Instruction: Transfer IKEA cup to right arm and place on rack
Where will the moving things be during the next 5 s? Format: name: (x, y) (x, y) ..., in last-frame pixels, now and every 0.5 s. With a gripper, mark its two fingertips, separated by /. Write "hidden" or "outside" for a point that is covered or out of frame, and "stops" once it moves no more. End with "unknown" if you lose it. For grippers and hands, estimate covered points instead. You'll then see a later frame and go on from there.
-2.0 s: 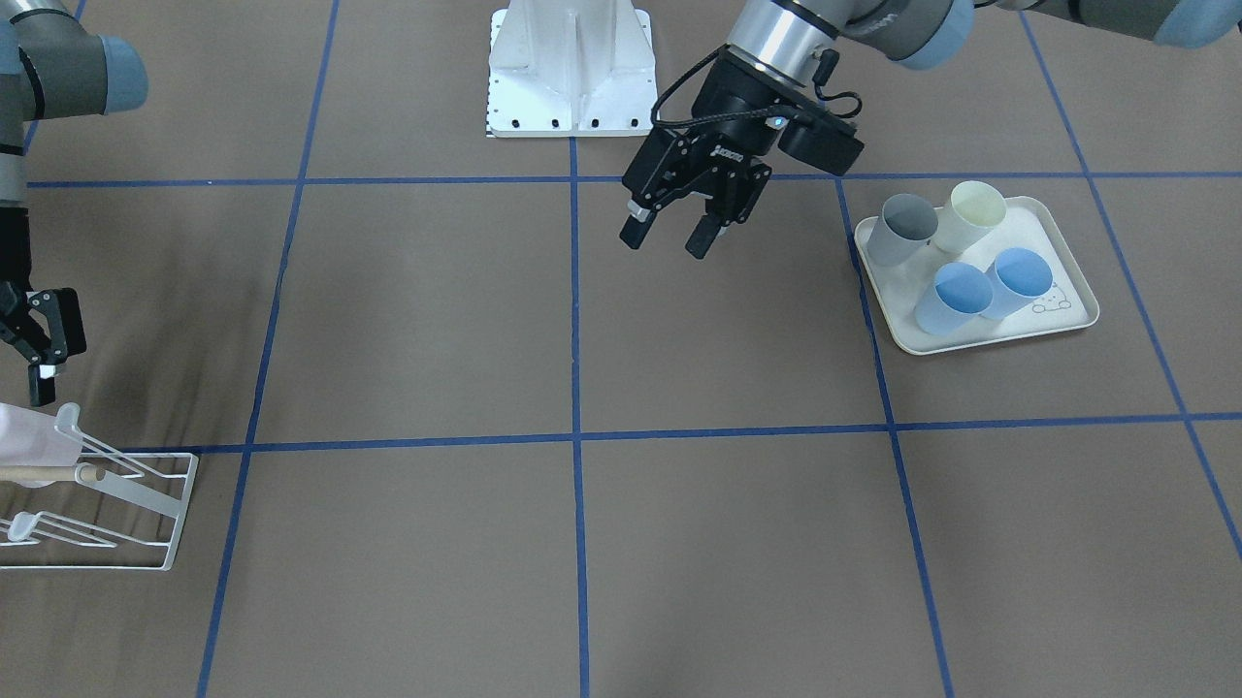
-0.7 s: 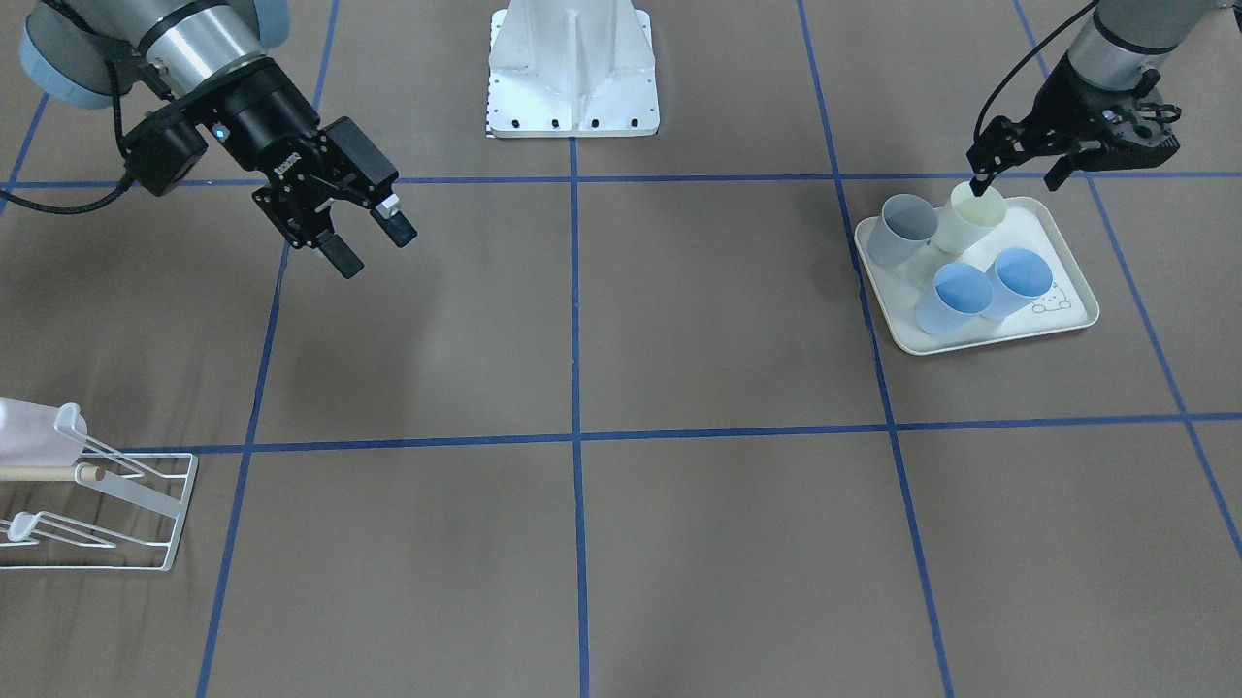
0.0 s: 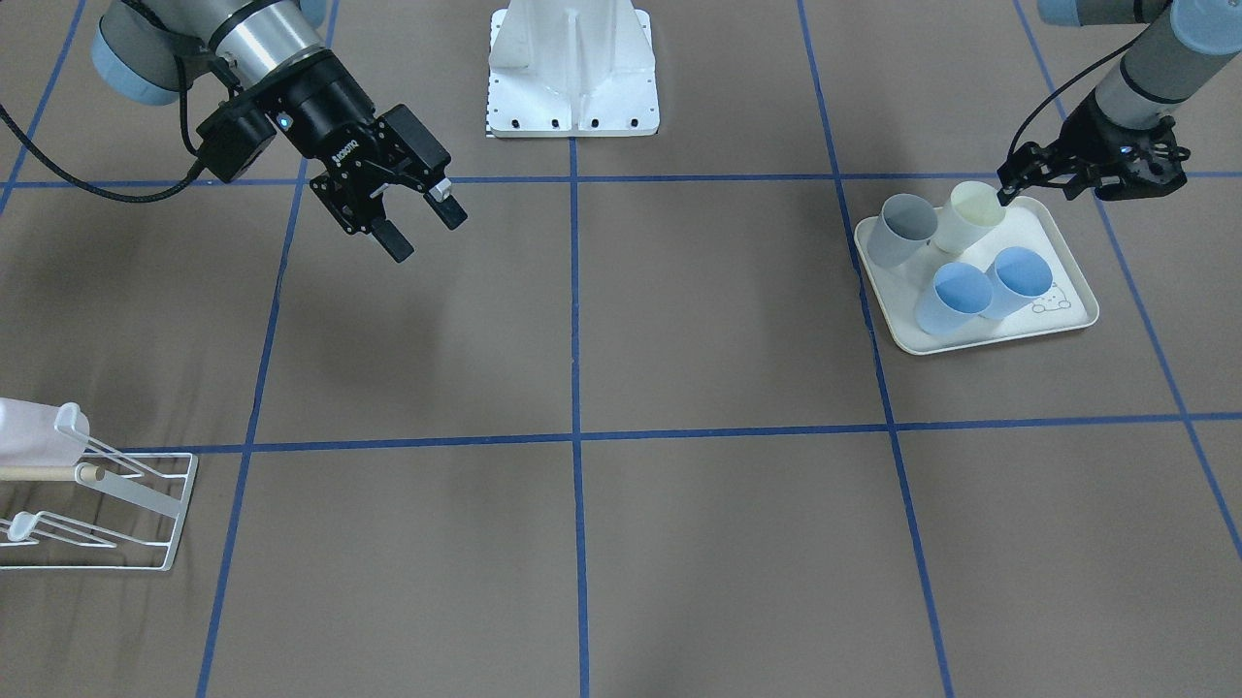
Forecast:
cream white cup: (968, 217) (968, 217) (968, 217) (970, 216) (985, 208) (1015, 205) (1069, 208) (1041, 245) (927, 245) (802, 234) (691, 222)
robot's left gripper: (1062, 195)/(1001, 199) (1058, 197)/(997, 202) (1035, 201)/(975, 205) (1013, 210)/(967, 212) (987, 205)/(986, 205) (1046, 197)/(1044, 197) (1111, 187)/(1110, 187) (1074, 227)/(1073, 227) (927, 283)/(926, 283) (797, 270)/(797, 270) (692, 206)/(693, 205)
robot's right gripper: (458, 225)/(408, 256) (458, 225)/(408, 256) (456, 227)/(406, 258) (454, 229)/(404, 259) (455, 228)/(405, 258) (456, 228)/(406, 258) (457, 226)/(408, 257) (460, 227)/(411, 258) (468, 218)/(426, 252) (472, 180)/(451, 219) (473, 174)/(459, 216)

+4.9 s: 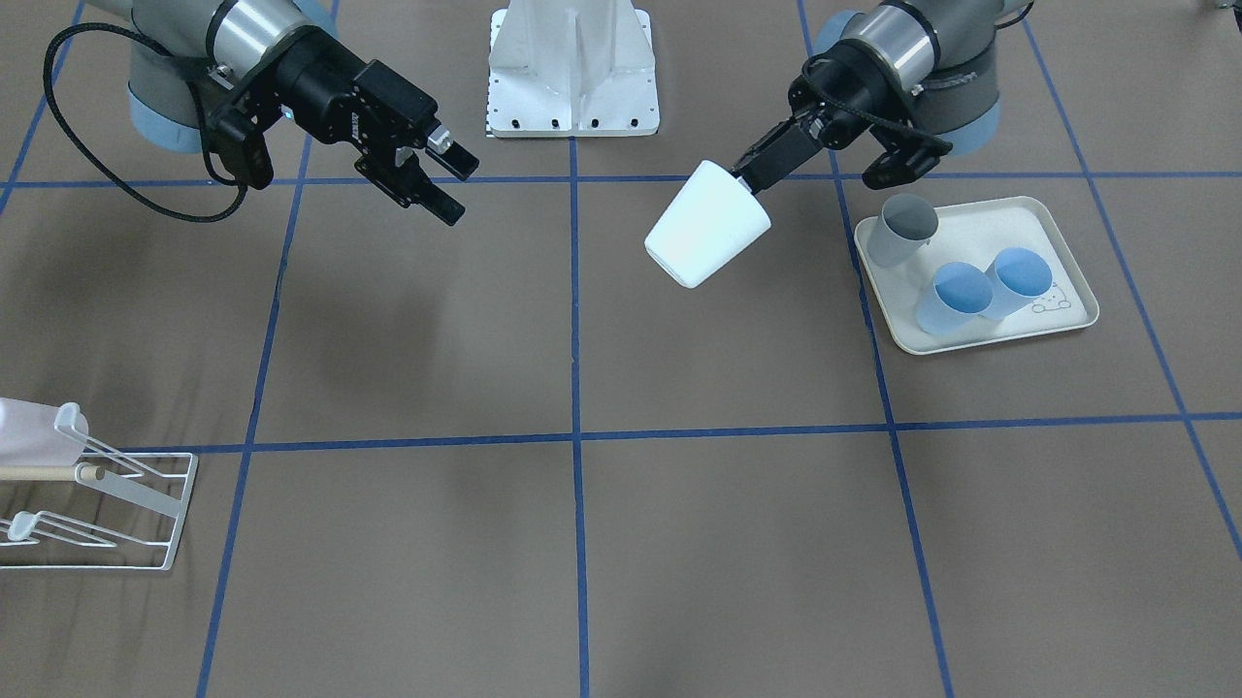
cream white cup: (706, 225) (640, 210) (573, 196) (544, 184) (515, 172) (492, 181) (472, 198) (452, 216) (344, 290) (216, 377) (117, 415)
robot's left gripper: (713, 217)/(714, 217) (617, 189)/(618, 189) (570, 190)/(571, 189) (542, 176)/(543, 175) (514, 167)/(515, 166) (502, 165)/(503, 164) (495, 170)/(502, 164) (497, 169)/(517, 144) (505, 179)/(520, 146) (511, 203)/(481, 156) (598, 240)/(543, 208)
robot's right gripper: (472, 174)/(459, 217) (483, 164)/(472, 208) (479, 160)/(476, 205) (482, 170)/(479, 211) (493, 172)/(488, 213) (497, 177)/(491, 216) (504, 199)/(497, 226) (469, 227)/(463, 257) (330, 323)/(323, 351) (211, 423)/(170, 438) (81, 457)/(15, 452)

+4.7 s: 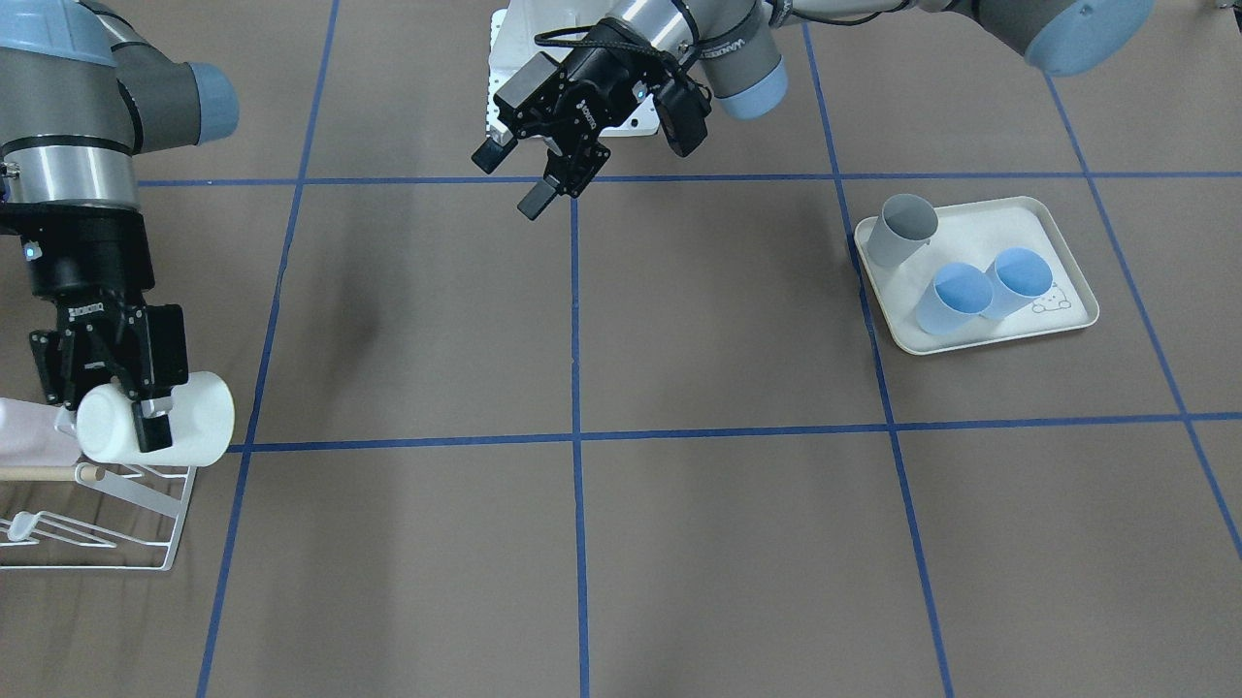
cream white cup: (155, 419) (81, 412) (29, 405) (36, 395) (57, 401) (81, 410) (99, 417) stops
robot's left gripper: (537, 221)/(492, 179) (648, 252)/(592, 226) (684, 263)/(628, 242) (690, 266)/(635, 246) (690, 266)/(635, 247) (691, 266)/(635, 247) (701, 269)/(645, 250) (836, 295)/(773, 287) (1013, 297)/(946, 294) (1095, 284)/(1024, 283) (1123, 283)/(1053, 282)
robot's right gripper: (146, 451)/(91, 455) (36, 451)/outside (14, 428)/outside (44, 427)/outside (55, 439)/outside (80, 442)/outside (111, 417)/(9, 403) (168, 357)/(71, 358) (309, 296)/(240, 315) (463, 227)/(409, 257) (502, 211)/(450, 240)

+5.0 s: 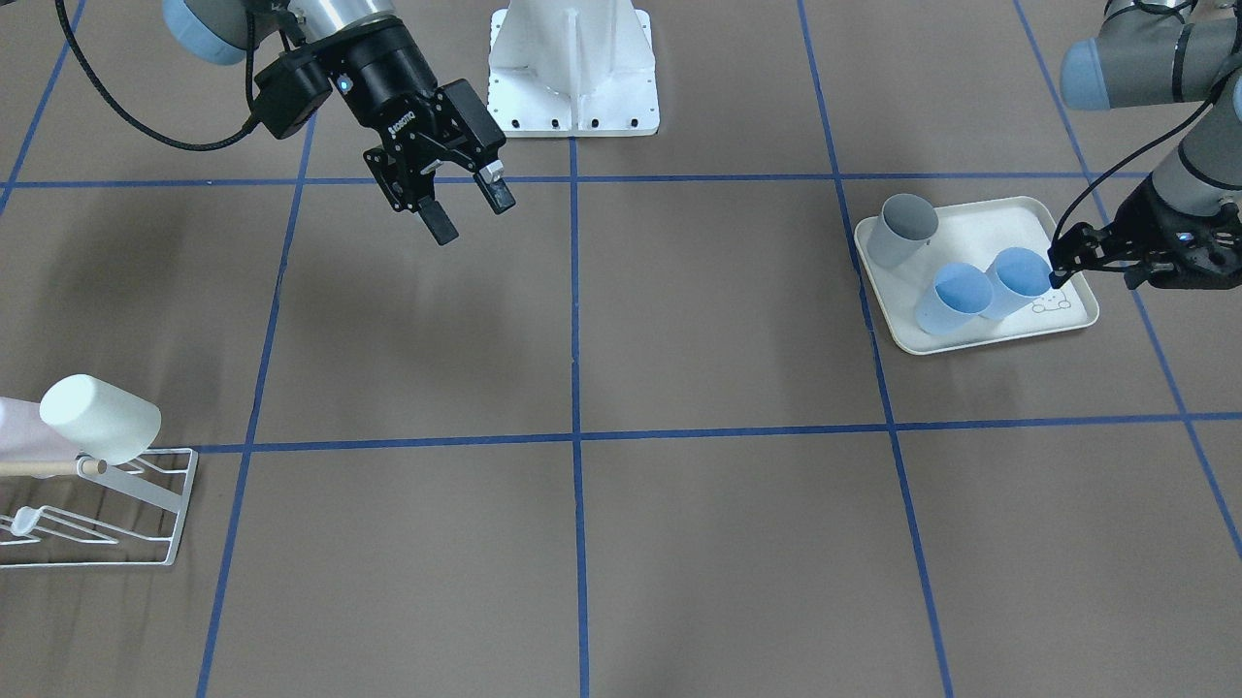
light blue cup: (1015, 283) (1015, 283) (1015, 283) (1015, 283) (1016, 283) (1044, 286) (1089, 299) (1070, 329) (1050, 360) (962, 355) (816, 298)
robot's left gripper: (1123, 283)/(1054, 282) (1122, 280)/(1053, 280) (1114, 279)/(1046, 278) (1089, 277)/(1024, 274) (1061, 282)/(1022, 279) (1055, 282)/(1052, 282) (1149, 290)/(1146, 290) (1195, 332)/(1193, 333) (1088, 346)/(1087, 347) (941, 323)/(941, 324) (798, 279)/(798, 279)
robot's right gripper: (503, 211)/(451, 240) (505, 211)/(452, 240) (505, 211)/(452, 240) (504, 212)/(451, 241) (504, 212)/(451, 241) (504, 220)/(451, 247) (505, 221)/(452, 248) (511, 212)/(462, 244) (514, 200)/(471, 236) (517, 180)/(483, 222) (517, 160)/(493, 206)

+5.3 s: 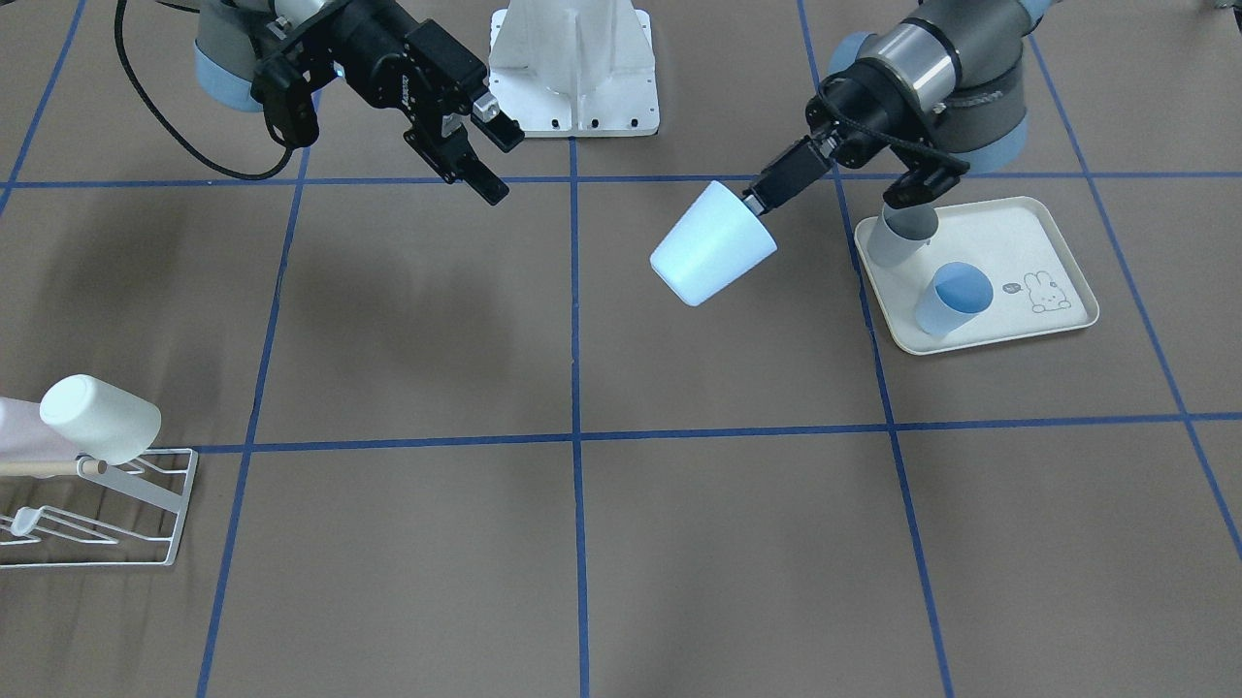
light blue cup: (712, 244) (657, 219) (603, 193) (553, 171) (540, 171) (533, 170) (528, 169) (514, 178) (421, 262) (336, 339) hidden
robot's left gripper: (719, 231)/(720, 231) (622, 155)/(623, 155) (595, 162)/(597, 162) (556, 165)/(557, 165) (544, 166)/(545, 165) (535, 162)/(536, 162) (532, 160)/(534, 160) (532, 160)/(557, 147) (553, 184)/(572, 152) (678, 292)/(670, 271) (847, 338)/(820, 339)
robot's right gripper: (515, 148)/(500, 197) (507, 148)/(503, 198) (507, 152)/(504, 201) (512, 160)/(508, 207) (519, 161)/(513, 207) (519, 164)/(513, 208) (523, 182)/(517, 214) (511, 191)/(505, 223) (421, 277)/(407, 306) (273, 394)/(232, 407) (25, 490)/outside

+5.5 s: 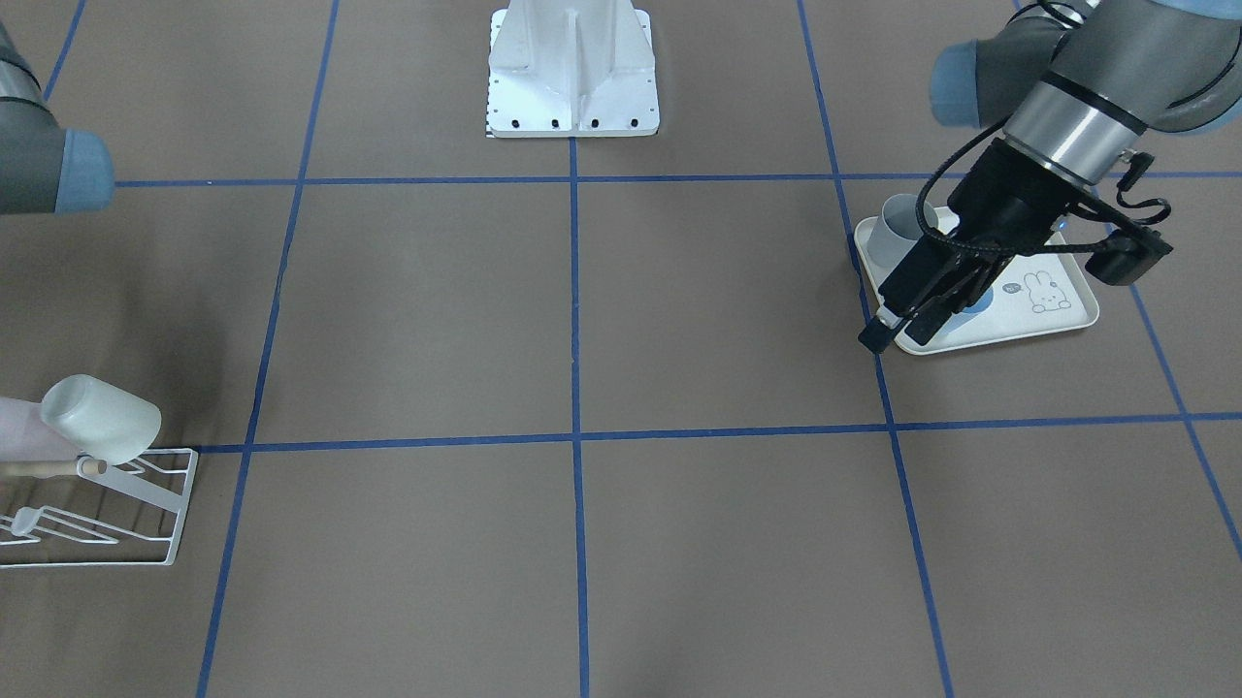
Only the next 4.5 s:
robot's left gripper: (912, 339)/(870, 345) (919, 339)/(876, 345) (923, 337)/(881, 343) (923, 336)/(881, 343) (921, 336)/(879, 342) (920, 334)/(877, 340) (917, 332)/(875, 338) (928, 327)/(885, 332) (1047, 330)/(995, 333) (1101, 301)/(1042, 305)
robot's right gripper: outside outside outside outside outside outside outside outside outside (48, 377)/(12, 396)

